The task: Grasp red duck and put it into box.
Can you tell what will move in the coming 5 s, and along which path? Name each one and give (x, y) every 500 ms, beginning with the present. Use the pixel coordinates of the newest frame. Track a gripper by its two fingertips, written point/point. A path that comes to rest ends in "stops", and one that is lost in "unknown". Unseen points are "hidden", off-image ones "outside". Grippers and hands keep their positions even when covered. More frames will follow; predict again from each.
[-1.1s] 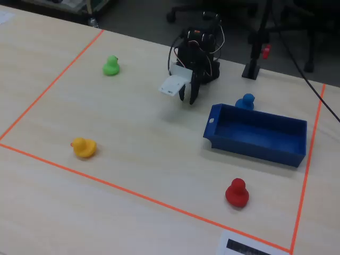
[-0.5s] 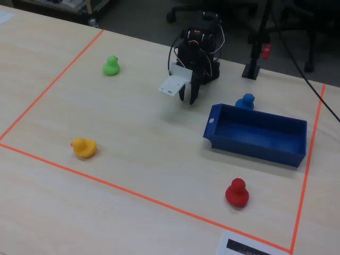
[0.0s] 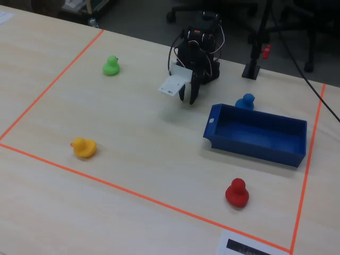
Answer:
gripper: (184, 102)/(189, 104) (184, 102)/(189, 104) (184, 102)/(189, 104) (184, 102)/(189, 105) (181, 103)/(184, 105) (180, 85)/(203, 90) (214, 118)/(243, 122) (218, 152)/(247, 157) (227, 171)/(256, 176) (227, 180)/(255, 185) (226, 188)/(254, 192)

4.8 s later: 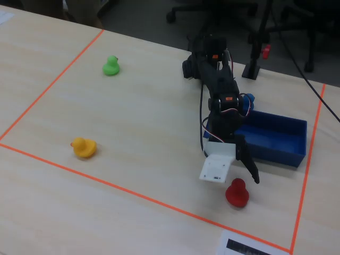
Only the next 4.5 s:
red duck: (237, 193) (237, 193) (241, 157) (245, 120) (256, 120) (262, 127) (257, 131) stops
gripper: (227, 185)/(255, 189) (228, 192)/(251, 196) (224, 189)/(228, 190) (231, 123)/(234, 123) (256, 109)/(259, 109) (253, 113)/(277, 117) (172, 104)/(172, 104) (164, 101)/(164, 101) (165, 102)/(165, 102) (177, 100)/(177, 100)

